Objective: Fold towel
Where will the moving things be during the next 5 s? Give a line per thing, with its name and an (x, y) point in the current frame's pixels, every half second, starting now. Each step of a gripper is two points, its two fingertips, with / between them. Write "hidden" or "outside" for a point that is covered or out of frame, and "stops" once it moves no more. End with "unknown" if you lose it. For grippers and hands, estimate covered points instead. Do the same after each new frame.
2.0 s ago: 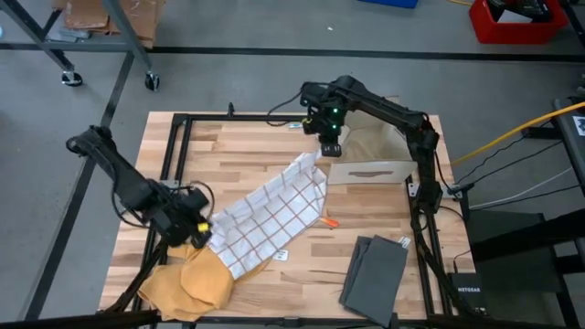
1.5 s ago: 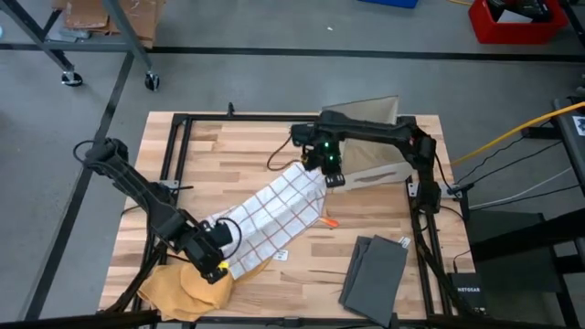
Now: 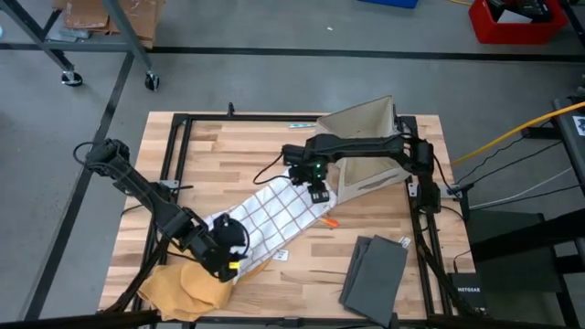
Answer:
white checked towel: (270, 220) (269, 217) (264, 210) (260, 204) (260, 203) (259, 203) (264, 210) (267, 214) stops
yellow towel: (197, 280) (197, 280) (197, 279) (197, 279) (197, 278) (198, 278) (211, 279) (219, 279) stops
robot's left gripper: (246, 247)/(247, 258) (250, 241)/(252, 250) (248, 239)/(250, 249) (247, 238)/(249, 247) (233, 229)/(237, 235) (227, 233)/(227, 233) (258, 260)/(258, 260) (268, 253)/(268, 253) (256, 246)/(256, 246) (245, 235)/(245, 236) (244, 232)/(246, 241)
robot's right gripper: (313, 193)/(311, 183) (304, 188)/(304, 179) (279, 165)/(280, 156) (265, 165)/(267, 159) (286, 193)/(287, 189) (287, 185)/(288, 184) (271, 181)/(272, 180) (256, 184)/(257, 183) (265, 174)/(266, 174) (293, 190)/(293, 189) (296, 207)/(296, 204)

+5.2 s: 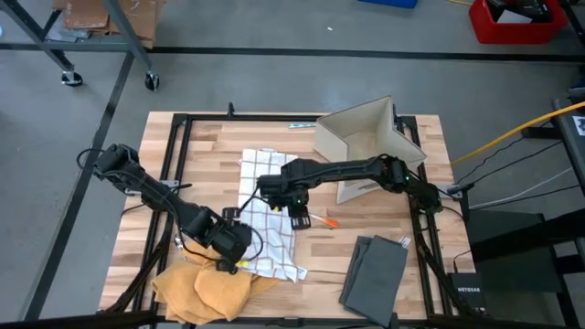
white checked towel: (267, 215) (267, 215) (267, 215) (267, 215) (267, 215) (266, 217) (265, 213) (263, 200) (264, 193) (267, 190) (273, 184)
robot's left gripper: (244, 236)/(243, 248) (241, 248)/(234, 257) (244, 246)/(236, 254) (245, 249)/(239, 256) (242, 252)/(242, 252) (244, 254)/(244, 254) (245, 251)/(245, 251) (248, 223)/(248, 223) (244, 205)/(244, 205) (246, 196)/(247, 198) (245, 183)/(252, 188)
robot's right gripper: (297, 216)/(296, 209) (293, 243)/(285, 232) (296, 248)/(288, 238) (294, 253)/(287, 243) (291, 248)/(291, 248) (294, 245)/(293, 245) (286, 228)/(286, 227) (283, 201)/(283, 201) (282, 184)/(282, 183) (285, 180)/(286, 176) (288, 174)/(287, 163)

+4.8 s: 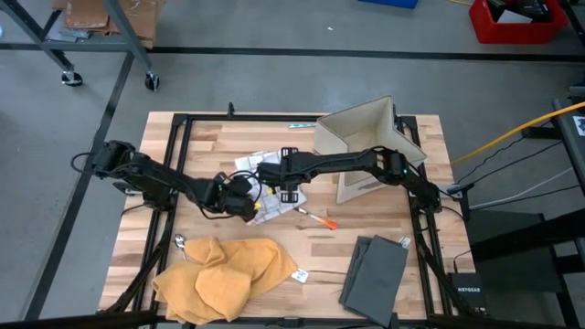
white checked towel: (269, 187) (277, 179) stops
robot's left gripper: (244, 190)/(249, 196) (249, 179)/(256, 183) (248, 175)/(254, 181) (247, 176)/(253, 182) (248, 177)/(253, 183) (248, 175)/(254, 181) (248, 177)/(253, 183) (255, 201)/(257, 209) (257, 210)/(258, 218) (257, 208)/(259, 216) (258, 206)/(260, 212)
robot's right gripper: (286, 179)/(287, 169) (289, 169)/(288, 158) (288, 171)/(288, 160) (285, 189)/(285, 178) (301, 184)/(302, 174) (294, 178)/(296, 168) (296, 176)/(297, 164) (305, 200)/(303, 189) (312, 203)/(309, 192) (308, 206)/(306, 195) (308, 206)/(306, 196)

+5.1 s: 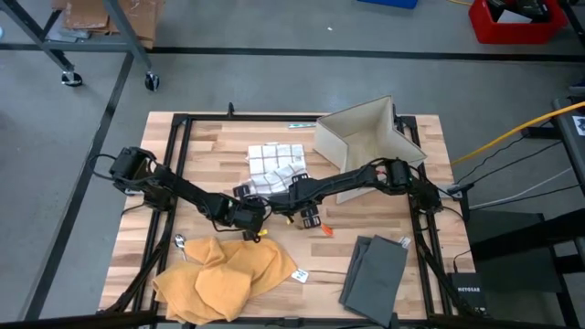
white checked towel: (279, 176) (280, 179) (268, 201) (256, 222) (250, 224) (246, 219) (245, 217) stops
orange-handled knife: (311, 215) (311, 216) (310, 223) (310, 230) stops
robot's left gripper: (259, 207)/(260, 211) (259, 215)/(259, 216) (251, 239)/(251, 239) (243, 251)/(243, 251) (235, 230)/(235, 230) (224, 218)/(224, 218) (220, 213)/(222, 215) (217, 209)/(222, 218) (221, 206)/(226, 212) (226, 206)/(230, 212) (231, 207)/(234, 214)
robot's right gripper: (308, 207)/(306, 196) (310, 203)/(310, 202) (305, 217)/(305, 216) (294, 220)/(294, 220) (282, 201)/(282, 201) (272, 191)/(272, 191) (275, 191)/(275, 186) (276, 186)/(276, 173) (274, 184)/(275, 172) (274, 212)/(277, 202) (270, 217)/(273, 206)

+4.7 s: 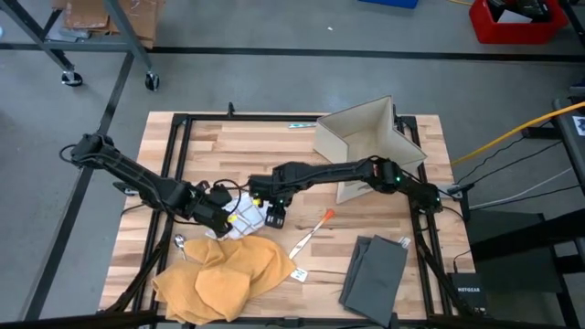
white checked towel: (242, 216) (240, 218) (244, 204) (247, 199) (248, 198) (249, 198) (250, 199) (249, 200) (248, 203) stops
robot's left gripper: (227, 206)/(230, 212) (231, 207)/(234, 214) (230, 210)/(233, 217) (230, 208)/(235, 213) (226, 199)/(232, 203) (230, 196)/(236, 200) (234, 194)/(240, 197) (234, 199)/(240, 203) (234, 204)/(240, 208) (232, 207)/(237, 211) (232, 208)/(237, 212)
robot's right gripper: (274, 215)/(277, 204) (271, 217)/(273, 206) (275, 193)/(274, 183) (277, 183)/(278, 173) (284, 198)/(288, 188) (273, 191)/(280, 183) (276, 197)/(283, 192) (271, 198)/(279, 193) (260, 203)/(267, 199) (280, 211)/(287, 206) (275, 195)/(281, 190)

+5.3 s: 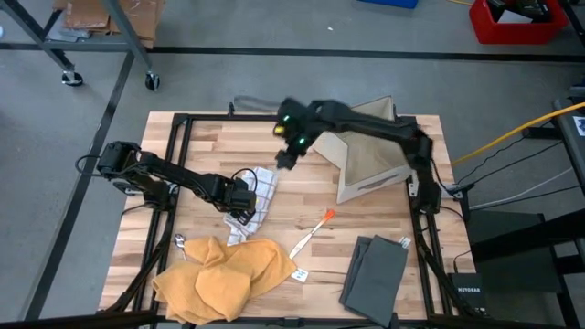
white checked towel: (250, 206) (251, 206) (252, 207) (253, 209) (254, 213) (255, 216) (257, 219) (258, 222) stops
beige fabric bin: (369, 148) (369, 148) (369, 148) (367, 150) (362, 152) (358, 154) stops
robot's left gripper: (232, 208)/(237, 212) (234, 208)/(239, 213) (235, 208)/(239, 213) (236, 208)/(241, 213) (240, 211)/(244, 216) (240, 212)/(245, 217) (239, 221)/(243, 226) (244, 222)/(248, 227) (244, 222)/(248, 227) (244, 222)/(248, 227) (249, 222)/(253, 227)
robot's right gripper: (277, 169)/(282, 163) (301, 142)/(305, 133) (377, 117)/(382, 108) (337, 144)/(339, 141) (297, 164)/(300, 162) (281, 175)/(286, 170) (278, 205)/(286, 203) (283, 211)/(292, 210) (275, 210)/(283, 211) (280, 211)/(289, 212) (280, 209)/(289, 211)

